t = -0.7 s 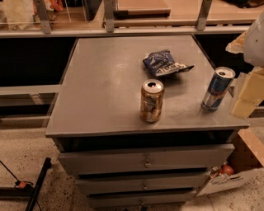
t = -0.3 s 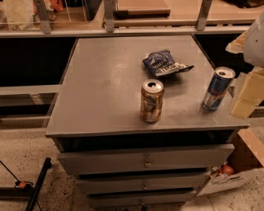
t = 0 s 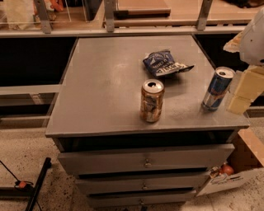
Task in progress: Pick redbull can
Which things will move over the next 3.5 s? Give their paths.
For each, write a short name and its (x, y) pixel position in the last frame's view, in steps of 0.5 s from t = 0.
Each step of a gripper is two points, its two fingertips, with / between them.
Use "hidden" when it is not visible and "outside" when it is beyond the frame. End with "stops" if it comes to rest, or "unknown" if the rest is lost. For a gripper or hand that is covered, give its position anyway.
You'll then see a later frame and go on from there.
robot gripper: (233, 112)/(224, 49) (231, 109)/(220, 53) (229, 107)/(219, 54) (228, 105)/(219, 53) (226, 103)/(218, 52) (219, 99)/(214, 65) (217, 94)/(213, 72) (217, 93)/(213, 75)

